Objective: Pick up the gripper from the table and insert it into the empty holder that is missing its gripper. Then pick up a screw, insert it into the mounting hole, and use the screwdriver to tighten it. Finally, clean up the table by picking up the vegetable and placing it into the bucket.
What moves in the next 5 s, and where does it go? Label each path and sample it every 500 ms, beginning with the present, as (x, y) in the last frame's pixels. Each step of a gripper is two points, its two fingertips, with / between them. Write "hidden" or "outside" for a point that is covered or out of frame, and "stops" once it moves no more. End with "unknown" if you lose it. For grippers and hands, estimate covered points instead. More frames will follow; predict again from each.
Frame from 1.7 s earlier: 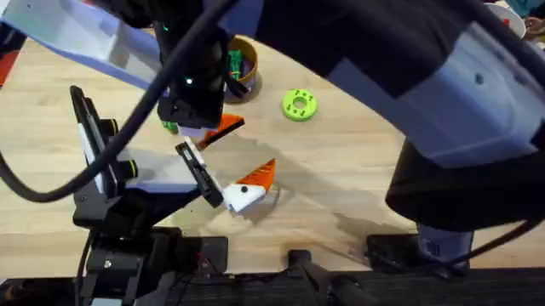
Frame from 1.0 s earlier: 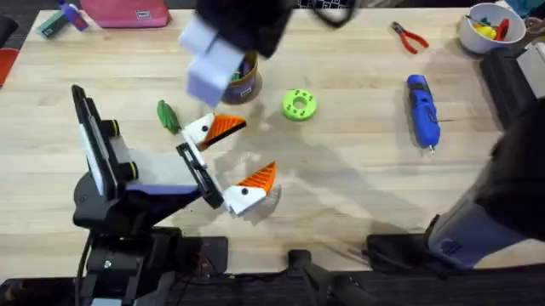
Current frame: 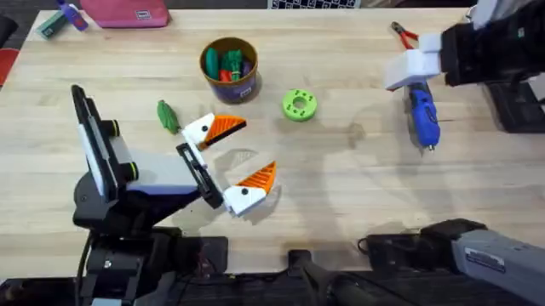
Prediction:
blue electric screwdriver: (423, 111) (423, 111) (423, 111) (423, 111) (423, 111) (424, 111) (421, 99) (407, 48) (359, 2) (318, 5) (265, 25)
robot's left gripper: (248, 125)/(276, 163) (248, 125)/(276, 163) (262, 143)/(262, 143) stops
robot's right gripper: (393, 83)/(446, 79) (402, 79)/(453, 84) (413, 78)/(463, 84) (409, 90)/(451, 90) (406, 104)/(442, 103) (416, 100)/(426, 100) (419, 102)/(419, 102) (408, 11)/(408, 11) outside outside outside

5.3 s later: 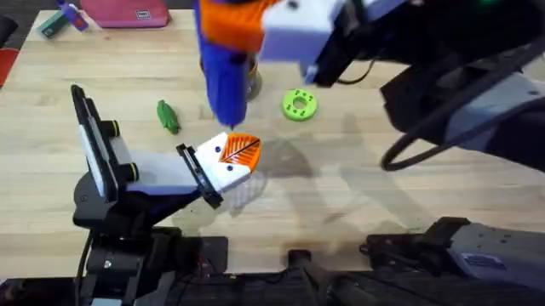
blue electric screwdriver: (222, 47) (190, 62) (174, 68) (172, 69) (169, 71) (167, 71) (168, 71) (170, 74) (170, 73) (171, 72) (173, 68)
robot's right gripper: outside (173, 72)/(173, 72) (149, 66)/(149, 66) (152, 72)/(152, 72) (149, 74)/(149, 74) (147, 72)/(147, 72) (148, 75)/(148, 75) (152, 82)/(152, 82) (154, 85)/(154, 85) (150, 78)/(150, 78) (150, 58)/(150, 58)

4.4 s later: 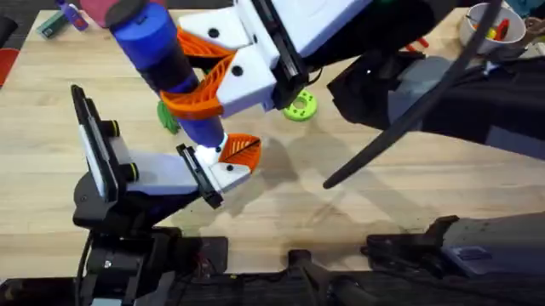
blue electric screwdriver: (170, 72) (173, 69) (175, 66) (177, 63) (175, 65) (173, 64) (174, 66) (176, 71) (177, 73) (178, 70) (186, 54)
robot's right gripper: (151, 80)/(151, 80) (150, 69)/(150, 69) (155, 58)/(155, 58) (156, 62)/(156, 62) (155, 66)/(155, 66) (153, 62)/(153, 62) (155, 68)/(155, 68) (157, 76)/(157, 76) (158, 78)/(158, 78) (158, 78)/(158, 78) (160, 49)/(160, 49)

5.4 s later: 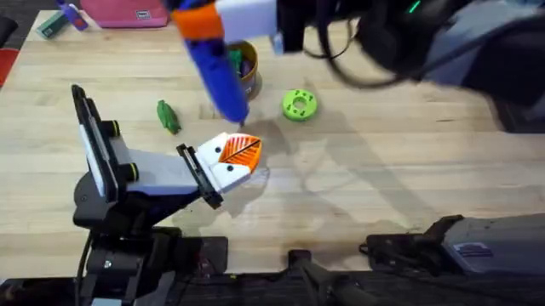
blue electric screwdriver: (207, 44) (310, 48) (373, 59) (376, 79) (378, 100) stops
robot's left gripper: (262, 143)/(262, 143) (262, 143)/(262, 143) (262, 143)/(262, 143) (262, 143)/(262, 143) (259, 139)/(265, 147) (246, 122)/(275, 158) (187, 111)/(233, 124) (152, 94)/(204, 96) (128, 106)/(173, 93) (147, 126)/(182, 112) (151, 127)/(184, 115)
robot's right gripper: (174, 9)/(174, 9) outside (362, 58)/(362, 58) (365, 99)/(365, 99) (361, 117)/(363, 82) (340, 59)/(370, 24) (354, 38)/(398, 26) (386, 72)/(425, 74) (378, 87)/(415, 84) stops

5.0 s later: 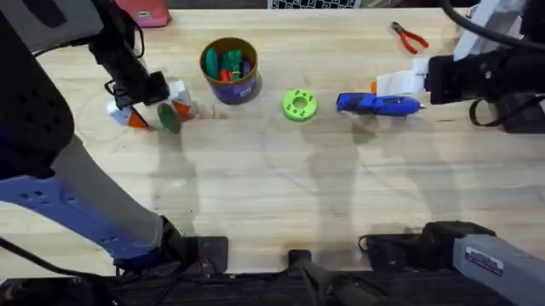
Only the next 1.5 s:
green toy vegetable: (169, 116) (163, 122) (186, 98) (209, 74)
robot's left gripper: (151, 127)/(184, 115) (169, 123)/(169, 123) (169, 52)/(169, 52) (224, 49)/(229, 49)

